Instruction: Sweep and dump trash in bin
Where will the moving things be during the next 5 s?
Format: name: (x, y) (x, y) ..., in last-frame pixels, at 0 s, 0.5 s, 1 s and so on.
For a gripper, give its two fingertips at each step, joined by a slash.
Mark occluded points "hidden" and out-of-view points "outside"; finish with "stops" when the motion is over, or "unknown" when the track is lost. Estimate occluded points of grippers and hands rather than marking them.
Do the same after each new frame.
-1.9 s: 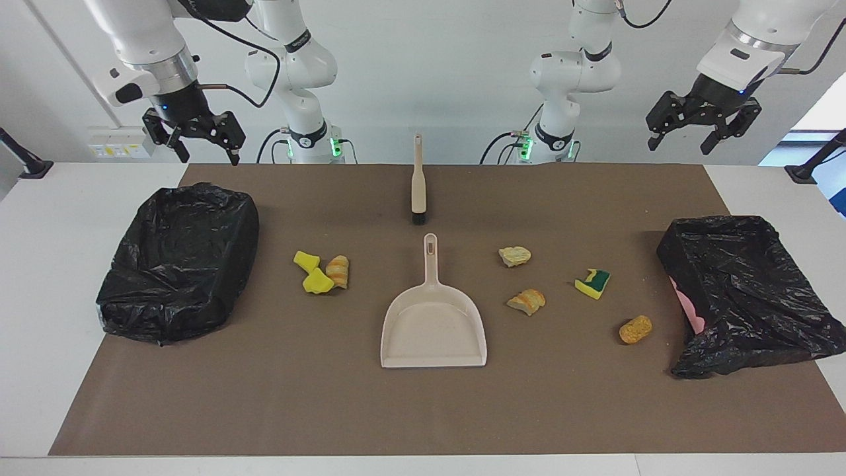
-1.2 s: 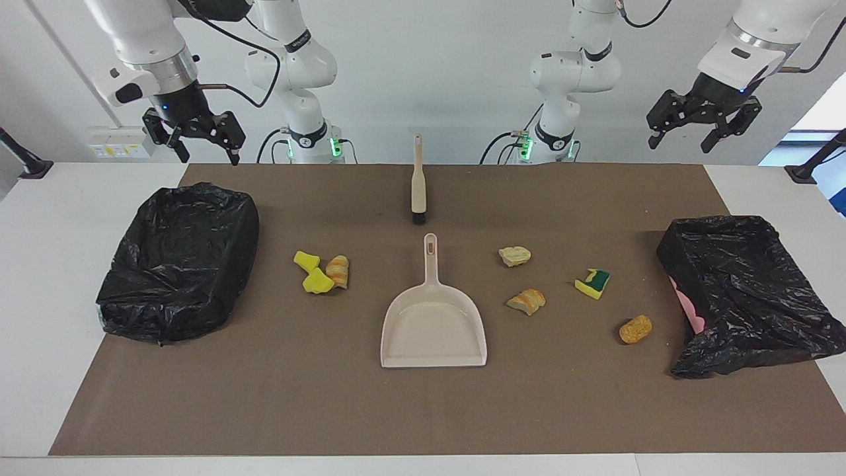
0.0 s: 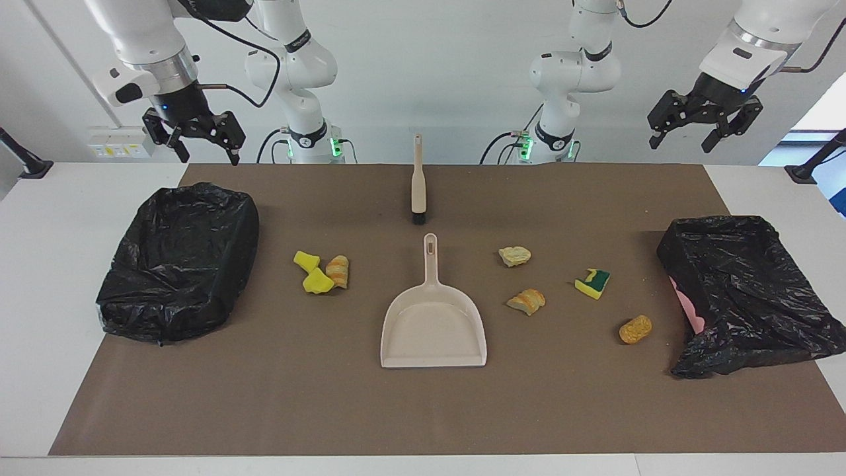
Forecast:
robot's left gripper: (656, 146)/(705, 149) (655, 146)/(704, 149) (645, 146)/(694, 150) (579, 133)/(627, 140) (494, 138)/(535, 144) (440, 147)/(476, 152) (416, 154)/(447, 158) (410, 154)/(440, 158) (407, 158)/(436, 160) (411, 158)/(429, 159) (415, 159)/(424, 159)

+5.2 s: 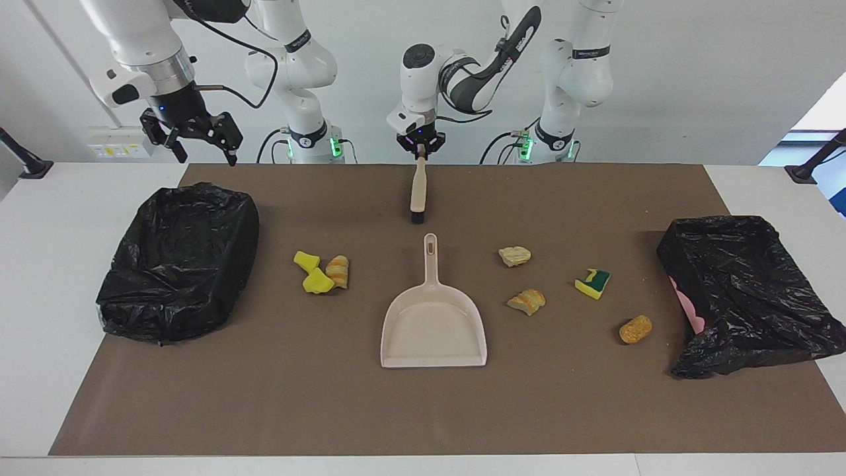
beige hand brush: (419, 184) (422, 184) (453, 193) (507, 224) (566, 272) (627, 299) (658, 307) (640, 304) (576, 289) (565, 266) (577, 247)
beige dustpan: (432, 316) (432, 316) (432, 316) (432, 316) (432, 316) (432, 316) (432, 316) (432, 316) (436, 314) (440, 302) (436, 281)
green and yellow sponge: (592, 283) (592, 283) (592, 283) (592, 283) (592, 283) (592, 283) (592, 283) (592, 283) (564, 269) (554, 264) (554, 264)
golden brown nugget: (636, 329) (636, 329) (636, 329) (636, 329) (636, 329) (636, 329) (631, 329) (620, 327) (556, 311) (538, 307) (541, 308)
robot's left gripper: (415, 158)/(424, 159) (421, 156)/(430, 156) (447, 159)/(456, 158) (491, 189)/(501, 187) (559, 241)/(570, 240) (631, 262)/(643, 262) (650, 266)/(662, 266) (616, 260)/(627, 260) (561, 249)/(572, 250) (563, 222)/(574, 223) (564, 211)/(574, 210)
robot's right gripper: (186, 160)/(232, 163) (186, 160)/(232, 163) (186, 160)/(232, 163) (190, 165)/(237, 168) (250, 191)/(295, 195) (350, 235)/(392, 236) (400, 256)/(438, 254) (406, 261)/(442, 259) (420, 259)/(434, 258) (403, 259)/(414, 254) (377, 247)/(384, 238)

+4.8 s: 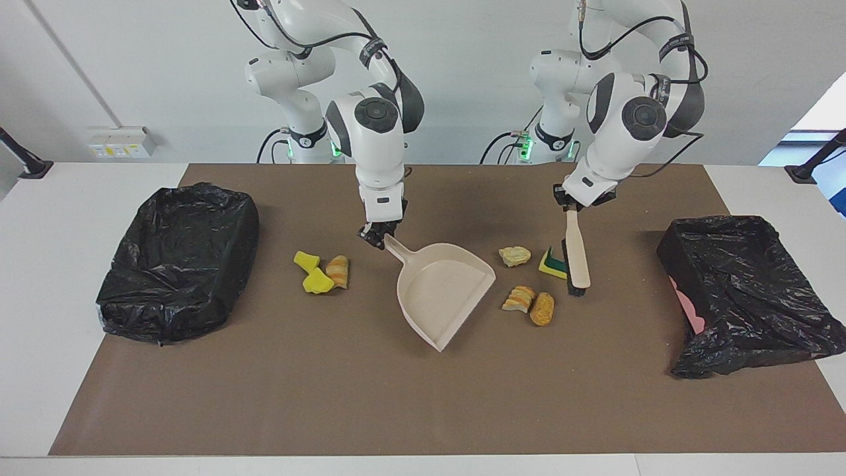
beige hand brush: (575, 249) (579, 244) (568, 239) (559, 236) (495, 224) (470, 222) (497, 234) (585, 292) (571, 295) (531, 280) (500, 266)
beige dustpan: (438, 287) (435, 272) (439, 266) (440, 263) stops
pale bread chunk: (514, 255) (514, 255) (514, 255) (514, 255) (461, 246) (450, 243) (453, 245) stops
striped croissant piece: (518, 299) (518, 299) (518, 299) (518, 299) (518, 299) (518, 299) (518, 299) (518, 299) (514, 296) (491, 284) (458, 266)
green and yellow sponge: (554, 264) (554, 264) (554, 264) (549, 264) (480, 249) (451, 247) stops
golden brown nugget: (541, 308) (541, 308) (541, 308) (541, 308) (541, 308) (541, 308) (541, 308) (541, 308) (535, 305) (511, 291) (476, 275)
robot's left gripper: (566, 210)/(576, 210) (564, 219)/(573, 216) (557, 214)/(566, 212) (524, 209)/(533, 207) (477, 195)/(486, 194) (460, 187)/(469, 188) (514, 216)/(524, 216) (572, 254)/(582, 254) (561, 260)/(572, 261) (532, 242)/(541, 246) (492, 223)/(501, 228)

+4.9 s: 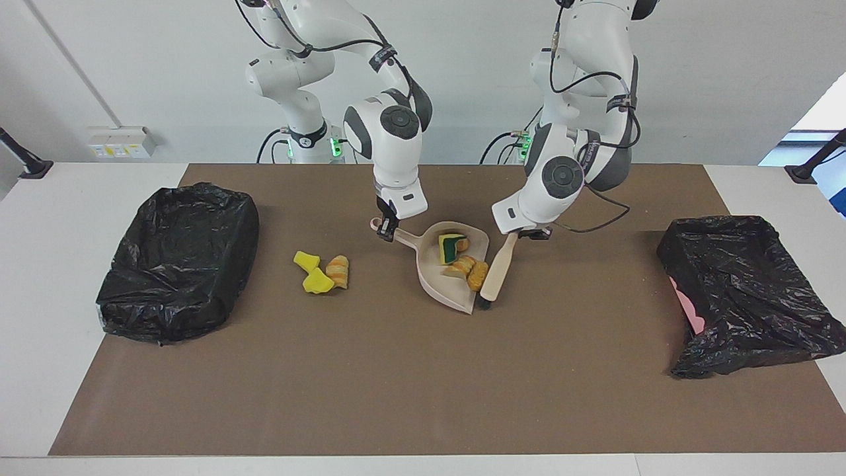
beige hand brush: (500, 267) (503, 261) (505, 254) (496, 240) (471, 208) (453, 188) (448, 185) stops
beige dustpan: (444, 262) (444, 262) (442, 261) (413, 252) (352, 236) (285, 220) (158, 202) (149, 206) (147, 210) (141, 192) (165, 179)
pale bread chunk: (457, 245) (457, 244) (455, 242) (430, 234) (374, 218) (312, 203) (195, 192) (192, 198) (199, 203) (204, 206) hidden
striped croissant piece: (460, 267) (450, 264) (439, 260) (410, 252) (349, 235) (282, 219) (157, 203) (161, 211) (183, 222) (198, 231) (196, 234)
green and yellow sponge: (451, 247) (449, 243) (444, 238) (416, 229) (358, 210) (294, 194) (177, 182) (175, 191) (203, 203) (227, 212) hidden
golden brown nugget: (478, 275) (469, 273) (459, 270) (431, 264) (366, 249) (298, 233) (176, 216) (184, 226) (203, 238) (215, 245) (215, 245)
robot's left gripper: (496, 225)/(504, 230) (499, 222)/(508, 224) (495, 218)/(504, 217) (469, 191)/(478, 190) (445, 161)/(454, 161) (437, 157)/(446, 157) (439, 159)/(447, 159) (434, 159)/(451, 159) (435, 177)/(468, 181) (487, 205)/(529, 209) (582, 181)/(631, 183)
robot's right gripper: (389, 241)/(393, 231) (389, 241)/(393, 231) (382, 235)/(387, 225) (322, 215)/(329, 205) (239, 180)/(249, 171) (137, 170)/(148, 161) (74, 161)/(85, 153) (65, 174)/(73, 164) (69, 182)/(74, 171) (50, 154)/(56, 143) (111, 129)/(119, 119)

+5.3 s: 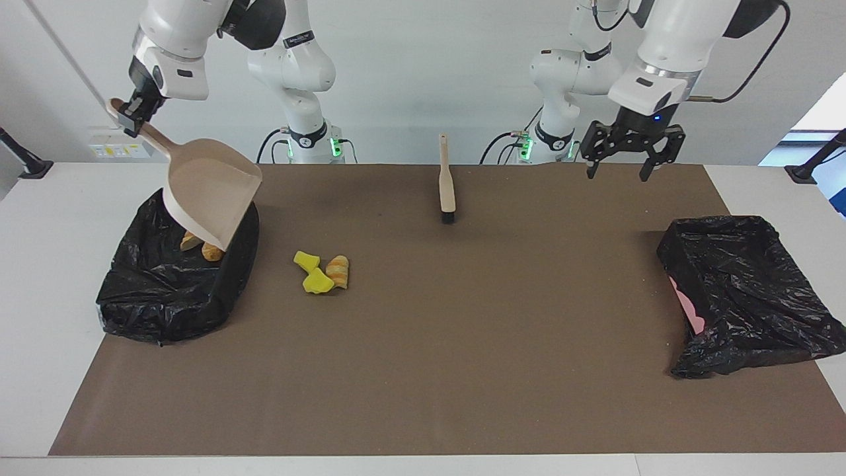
beige dustpan: (204, 184) (302, 241) (325, 263) (403, 304) (454, 324) stops
robot's left gripper: (626, 159)/(674, 163) (631, 149)/(680, 155) (631, 145)/(681, 151) (631, 144)/(681, 151) (631, 144)/(681, 151) (631, 144)/(681, 151) (631, 144)/(681, 151) (631, 144)/(681, 151) (631, 144)/(681, 151) (624, 142)/(673, 149) (558, 174)/(605, 182)
robot's right gripper: (176, 151)/(188, 144) (265, 183)/(279, 179) (345, 228)/(358, 225) (410, 244)/(423, 243) (441, 263)/(453, 262) (441, 268)/(454, 267) (438, 270)/(451, 269) (431, 269)/(458, 267) (405, 245)/(444, 244) (416, 190)/(454, 188) (429, 155)/(462, 154)

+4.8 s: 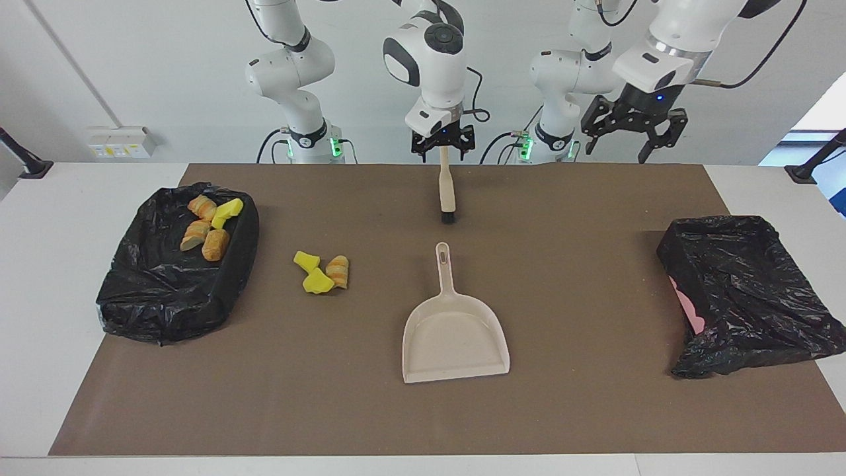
beige hand brush: (447, 182) (447, 182) (447, 182) (447, 182) hidden (434, 183) (374, 190) (303, 211) (282, 220) (288, 234) (306, 236)
beige dustpan: (453, 329) (453, 329) (453, 329) (453, 329) (453, 329) (453, 329) (450, 329) (451, 319) (451, 311) (439, 280) (437, 264)
robot's left gripper: (595, 151)/(644, 159) (516, 213)/(560, 219) (463, 249)/(503, 253) (436, 269)/(474, 270) (426, 271)/(462, 271) (428, 274)/(459, 274) (439, 279)/(452, 279) (445, 272)/(457, 272) (463, 247)/(474, 252) (473, 236)/(481, 244) (475, 228)/(481, 236)
robot's right gripper: (426, 163)/(461, 161) (429, 156)/(460, 155) (430, 153)/(459, 151) (435, 157)/(454, 155) (440, 158)/(449, 157) (422, 153)/(431, 154) (377, 151)/(387, 153) (308, 172)/(318, 174) (279, 190)/(289, 192) (281, 197)/(291, 198) (299, 201)/(309, 201)

